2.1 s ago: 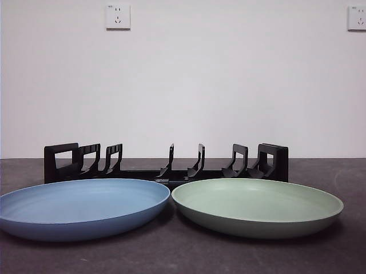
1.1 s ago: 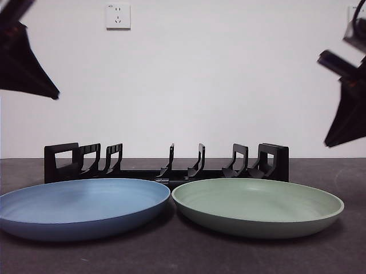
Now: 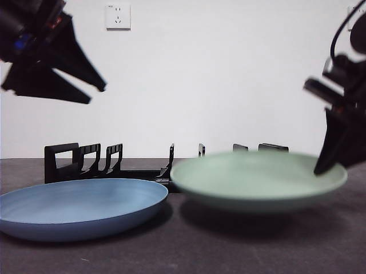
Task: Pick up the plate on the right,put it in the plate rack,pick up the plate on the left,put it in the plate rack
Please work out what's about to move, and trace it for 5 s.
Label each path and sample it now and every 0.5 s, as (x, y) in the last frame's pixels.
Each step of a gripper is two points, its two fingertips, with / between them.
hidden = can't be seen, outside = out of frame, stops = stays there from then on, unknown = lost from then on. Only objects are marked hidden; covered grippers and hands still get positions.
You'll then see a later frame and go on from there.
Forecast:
green plate: (259, 181) (255, 151) (241, 145) (246, 142) (236, 110) (152, 66) (119, 69) (106, 106) (103, 127) (104, 130) (104, 130)
left gripper: (104, 88)/(89, 100) (211, 80)/(203, 82) (227, 163)/(219, 154) (241, 158)/(233, 149) (247, 116)/(239, 109) (171, 43)/(165, 40) (125, 32)/(119, 32) (112, 72)/(107, 71) (109, 94)/(100, 98) (99, 87)/(84, 97) outside
right gripper: (317, 172)/(323, 175) (314, 144)/(319, 147) (305, 137)/(310, 141) (300, 111)/(309, 117) (281, 42)/(299, 57) outside outside outside outside outside (212, 91)/(230, 108)

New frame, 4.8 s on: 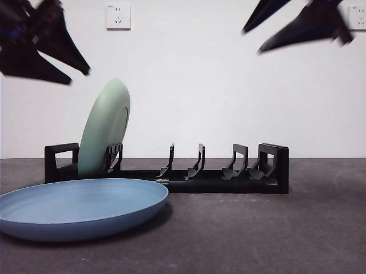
blue plate: (77, 209) (77, 209) (77, 209) (73, 199) (158, 106) (176, 106) (185, 115) (201, 117) (232, 63) (207, 68) (196, 104)
left gripper: (88, 72)/(70, 82) outside outside outside outside (197, 154)/(190, 126) (197, 144)/(190, 127) (220, 124)/(213, 116) (260, 22)/(253, 21) (223, 25)/(217, 25) (212, 65)/(207, 65)
right gripper: (244, 31)/(259, 51) (182, 148)/(200, 161) (157, 187)/(171, 197) (158, 200)/(165, 201) (228, 110)/(235, 112) (244, 108)/(251, 109) (252, 103)/(263, 107) (270, 29)/(292, 45) outside outside outside

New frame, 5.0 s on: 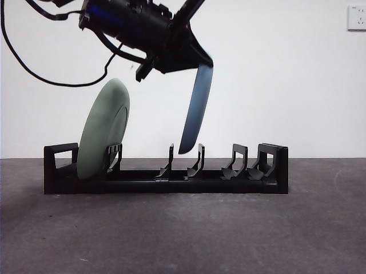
blue plate: (197, 103) (191, 127) (197, 132) stops
left gripper: (212, 64)/(207, 64) (209, 87)/(204, 86) (212, 97)/(196, 105) (220, 78)/(193, 96) outside (5, 10)/(1, 13) outside outside outside outside outside
right gripper: outside outside outside (350, 0)/(355, 5) (334, 0)/(337, 2) (321, 10)/(324, 13) (317, 34)/(320, 38) (318, 57)/(321, 61) stops

